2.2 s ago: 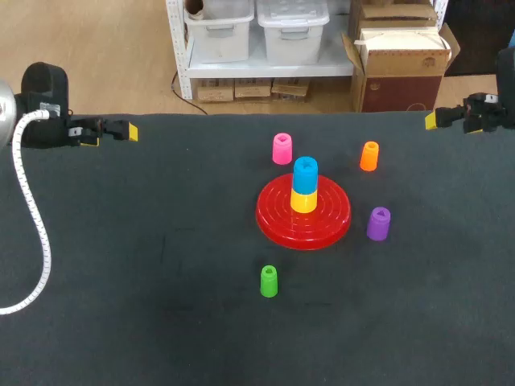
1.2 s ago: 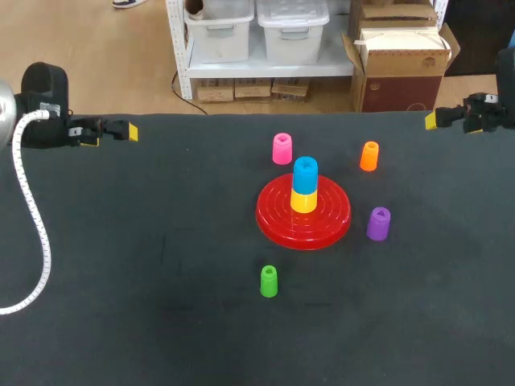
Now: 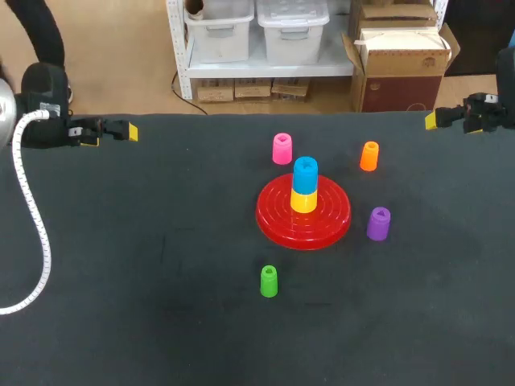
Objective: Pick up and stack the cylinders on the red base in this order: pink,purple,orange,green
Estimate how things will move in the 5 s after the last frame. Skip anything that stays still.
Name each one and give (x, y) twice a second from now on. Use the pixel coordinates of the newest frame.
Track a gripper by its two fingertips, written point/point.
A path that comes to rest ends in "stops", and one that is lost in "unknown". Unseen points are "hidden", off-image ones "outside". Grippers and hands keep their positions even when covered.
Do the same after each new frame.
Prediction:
robot's left gripper: (97, 140)/(133, 135) (97, 140)/(133, 135) (114, 137)/(149, 139) (141, 153)/(165, 175) (143, 152)/(153, 181) (137, 153)/(147, 181) stops
robot's right gripper: (429, 124)/(465, 127) (429, 124)/(465, 127) (429, 124)/(465, 127) (429, 124)/(465, 127) (429, 124)/(465, 127) (429, 124)/(465, 127) (429, 124)/(465, 127) (429, 124)/(465, 127) (429, 124)/(465, 127) (429, 124)/(465, 127) (392, 115)/(428, 107)

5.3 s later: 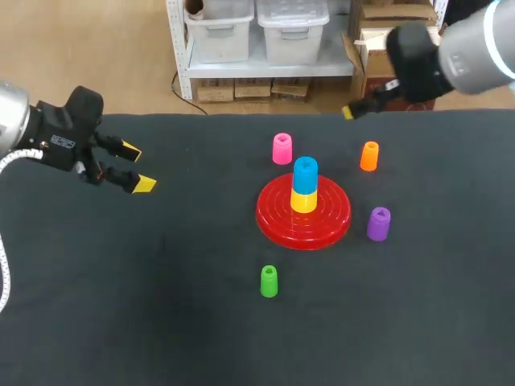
robot's right gripper: (346, 113)/(379, 96) (301, 113)/(325, 87) (284, 119)/(301, 84) (284, 119)/(303, 83) (284, 131)/(294, 88) (282, 124)/(290, 80) (287, 125)/(287, 80) (288, 125)/(286, 83) (293, 126)/(295, 94) (290, 141)/(291, 112) (284, 148)/(283, 117)

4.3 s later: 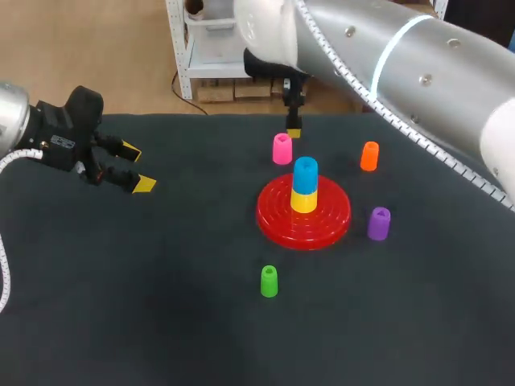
pink cylinder: (282, 149) (282, 149) (282, 149) (282, 149) (282, 148) (282, 141) (293, 131) (299, 138) (301, 146) (302, 154) (304, 162)
robot's right gripper: (293, 136)/(294, 107) (288, 147)/(289, 118) (280, 150)/(280, 120) (279, 155)/(280, 124) (281, 151)/(283, 134) (280, 137)/(282, 125) (295, 125)/(296, 116) (297, 132)/(298, 122) (305, 142)/(307, 132) (305, 150)/(307, 138) (306, 162)/(308, 149)

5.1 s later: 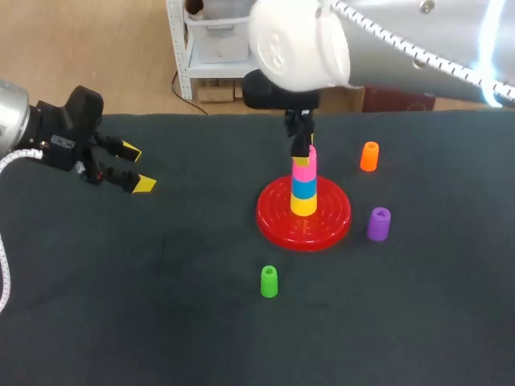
purple cylinder: (379, 224) (379, 224) (379, 224) (379, 224) (379, 224) (379, 224) (379, 224) (378, 215) (371, 170) (364, 126) (328, 110)
robot's right gripper: (303, 164)/(306, 150) (303, 171)/(309, 149) (318, 161)/(329, 127) (356, 199)/(376, 166) (376, 222)/(400, 192) (369, 226)/(390, 197) (369, 225)/(388, 203) (372, 226)/(389, 204) (378, 216)/(387, 205) (371, 132)/(376, 118) (320, 98)/(317, 84)

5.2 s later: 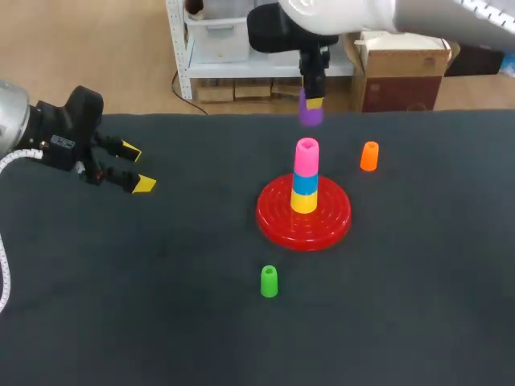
purple cylinder: (311, 107) (315, 129) (311, 133) (308, 136) stops
orange cylinder: (369, 156) (369, 156) (369, 156) (369, 156) (369, 156) (369, 156) (369, 156) (369, 156) (369, 156) (369, 156) (366, 146)
robot's right gripper: (312, 105)/(309, 91) (317, 129)/(315, 115) (316, 134)/(313, 121) (308, 133)/(304, 120) (307, 140)/(305, 127) (320, 129)/(320, 100) (354, 146)/(368, 115) (359, 153)/(376, 129) (361, 154)/(379, 134) (365, 162)/(383, 143) (367, 162)/(383, 146)

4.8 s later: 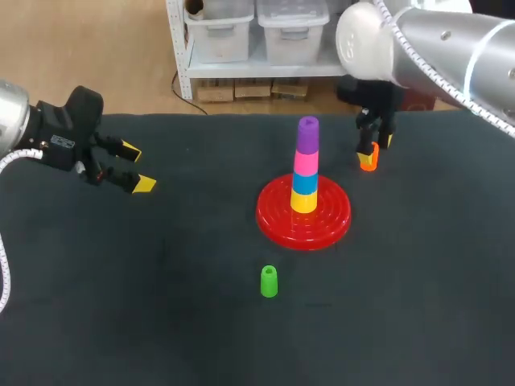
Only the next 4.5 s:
orange cylinder: (369, 156) (362, 131) (354, 106) (334, 73) (318, 94) (310, 104) (307, 108) (311, 114) (308, 110) (307, 109)
robot's right gripper: (367, 163)/(383, 147) (369, 159)/(381, 146) (368, 117)/(373, 109) (346, 69)/(346, 58) (326, 85)/(321, 74) (323, 97)/(317, 87) (317, 98)/(310, 90) (324, 105)/(318, 96) (314, 97)/(307, 82) (297, 130)/(266, 94)

